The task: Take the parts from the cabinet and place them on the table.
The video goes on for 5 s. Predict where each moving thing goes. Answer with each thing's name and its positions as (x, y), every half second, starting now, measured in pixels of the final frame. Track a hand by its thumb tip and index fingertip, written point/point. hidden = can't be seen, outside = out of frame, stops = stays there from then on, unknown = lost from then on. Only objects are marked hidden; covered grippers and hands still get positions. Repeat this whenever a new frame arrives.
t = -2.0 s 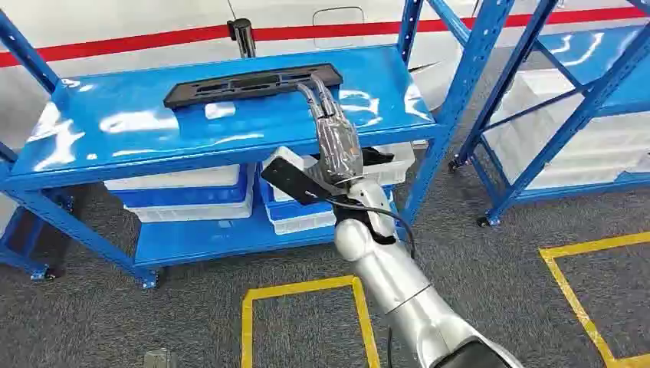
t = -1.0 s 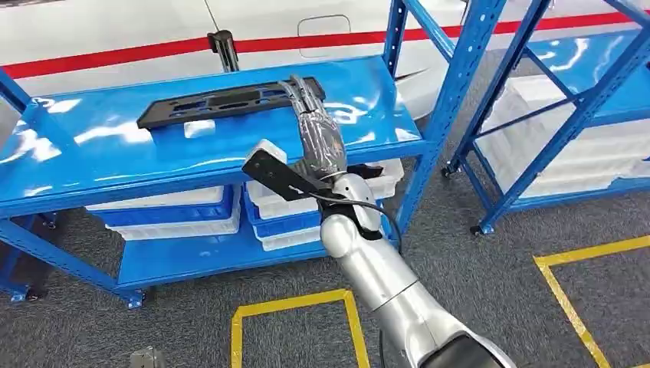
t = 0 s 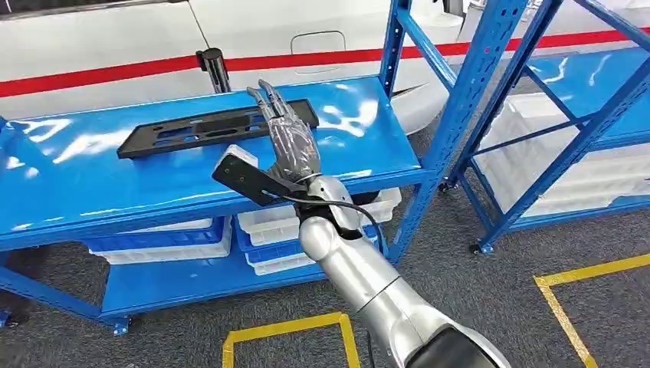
black plastic license plate bracket: (218, 129) (203, 143) (218, 152) (215, 161) (232, 163) stops
right robot hand: (236, 157)/(248, 89) (206, 168)/(214, 103) (187, 179)/(196, 110) (176, 179)/(189, 117) (169, 187)/(182, 126) (164, 195)/(178, 128) (175, 208)/(181, 131) (197, 227)/(186, 160) (214, 227)/(193, 174) (227, 212)/(202, 167) (244, 201)/(222, 163)

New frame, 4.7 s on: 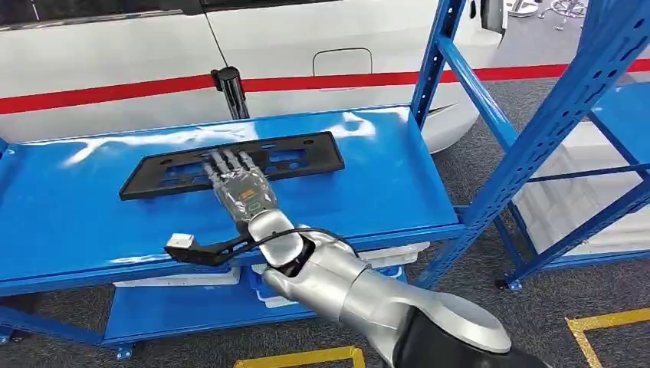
black plastic license plate bracket: (233, 165) (233, 165) (233, 165) (233, 165) (236, 168) (254, 149) (255, 151) (244, 148) (117, 117) (107, 104) (81, 144)
right robot hand: (233, 206)/(205, 165) (252, 197)/(233, 161) (273, 189)/(259, 157) (296, 183)/(282, 150) (302, 175)/(294, 160) (302, 177)/(292, 169) (302, 179)/(292, 171) (282, 171)/(270, 157) (219, 148)/(210, 130) (216, 143)/(210, 123) (198, 156)/(191, 135)

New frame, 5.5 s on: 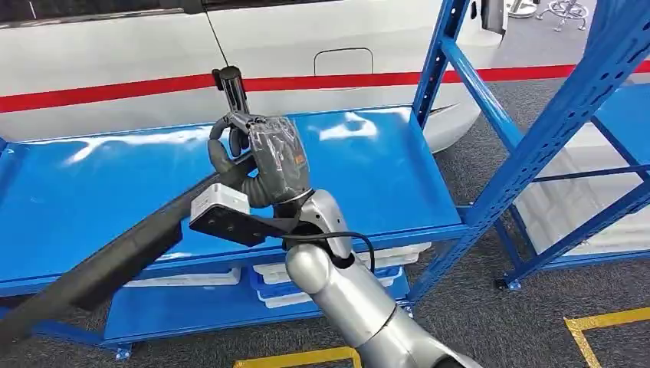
black plastic license plate bracket: (130, 252) (178, 247) (234, 217) (269, 199) (276, 194) (282, 194) (289, 195) (300, 203) (298, 219) (310, 230) (315, 242)
right robot hand: (215, 146)/(222, 132) (266, 122)/(276, 110) (348, 114)/(361, 108) (363, 125)/(374, 115) (360, 123)/(371, 113) (368, 126)/(379, 116) (381, 130)/(391, 122) (395, 142)/(406, 135) (389, 153)/(399, 147) (398, 173)/(409, 170) (402, 188)/(412, 183)
left robot hand: outside outside (218, 351)/(186, 354) (228, 343)/(198, 336) (234, 339)/(203, 330) (235, 339)/(204, 329) (235, 340)/(205, 328) (236, 328)/(209, 314) (226, 337)/(195, 328) (227, 333)/(199, 325) (231, 339)/(202, 328)

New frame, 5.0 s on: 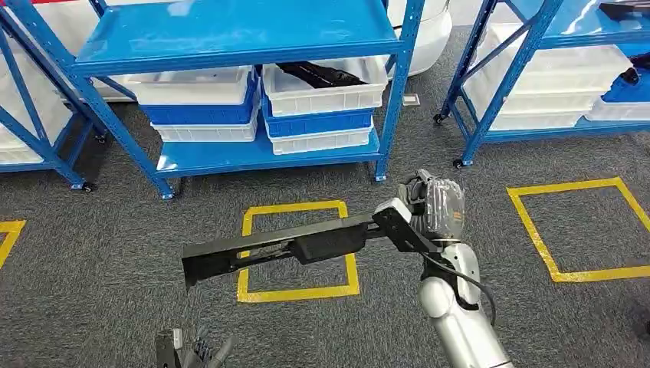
black plastic license plate bracket: (315, 242) (323, 250) (321, 236) (326, 216) (324, 206) (320, 200) (317, 198) (315, 196) (315, 191) (315, 185) (342, 167)
right robot hand: (402, 188)/(412, 183) (412, 202)/(424, 198) (413, 184)/(424, 180) (418, 167)/(430, 162) (416, 158)/(428, 153) (412, 151)/(424, 146) (409, 151)/(421, 145) (408, 147)/(419, 141) (406, 142)/(417, 135) (403, 136)/(414, 128) (431, 121)/(442, 114)
left robot hand: (231, 339)/(202, 328) (234, 329)/(206, 321) (230, 333)/(200, 323) (227, 332)/(199, 322) (224, 333)/(195, 324) (220, 335)/(191, 328) (220, 336)/(189, 329) (216, 337)/(186, 331) (213, 339)/(182, 333) (211, 339)/(178, 336) (204, 339)/(173, 335)

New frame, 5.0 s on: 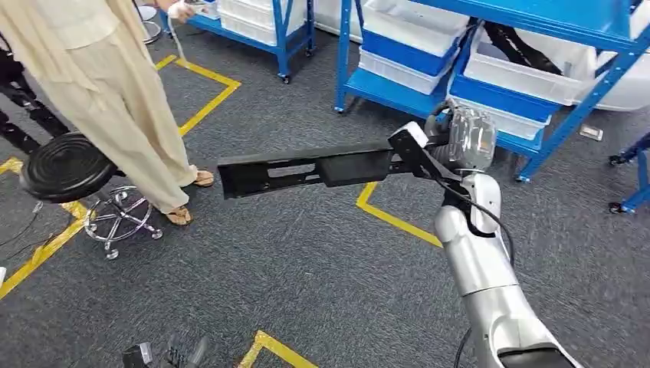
black plastic license plate bracket: (342, 167) (344, 152) (346, 142) (351, 148) (356, 154) (379, 170) (399, 183) (391, 186) (402, 220) (401, 223) (394, 218)
right robot hand: (431, 121)/(442, 114) (435, 103)/(446, 95) (439, 91)/(451, 82) (443, 102)/(456, 94) (448, 114)/(460, 106) (471, 133)/(482, 124) (489, 149)/(500, 138) (479, 151)/(490, 142) (492, 192)/(503, 185) (488, 198)/(500, 191) (480, 195)/(491, 188)
left robot hand: (204, 339)/(173, 335) (202, 341)/(169, 339) (201, 342)/(167, 341) (203, 336)/(171, 334) (206, 331)/(175, 327) (215, 323)/(186, 316) (221, 319)/(192, 310) (207, 324)/(176, 321) (201, 316)/(168, 310) (200, 315)/(167, 310) (195, 310)/(160, 302)

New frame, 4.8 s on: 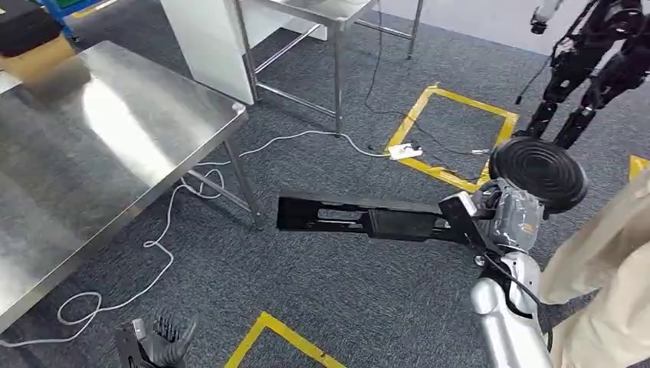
black plastic license plate bracket: (393, 220) (396, 216) (384, 202) (378, 206) (379, 222) (384, 215) (382, 150) (377, 134) (375, 145) (378, 151) (383, 149)
right robot hand: (478, 195)/(490, 189) (481, 194)/(494, 187) (460, 181)/(471, 174) (455, 184)/(465, 176) (460, 197)/(470, 188) (465, 182)/(475, 174) (475, 105)/(488, 95) (474, 83)/(488, 70) (473, 94)/(486, 80) (475, 101)/(489, 88) (479, 100)/(494, 87)
left robot hand: (196, 317)/(161, 310) (193, 300)/(157, 290) (197, 311)/(161, 301) (200, 308)/(164, 298) (208, 315)/(173, 300) (210, 316)/(175, 300) (217, 318)/(183, 301) (223, 320)/(191, 301) (226, 320)/(195, 301) (227, 320)/(196, 300) (230, 322)/(200, 299)

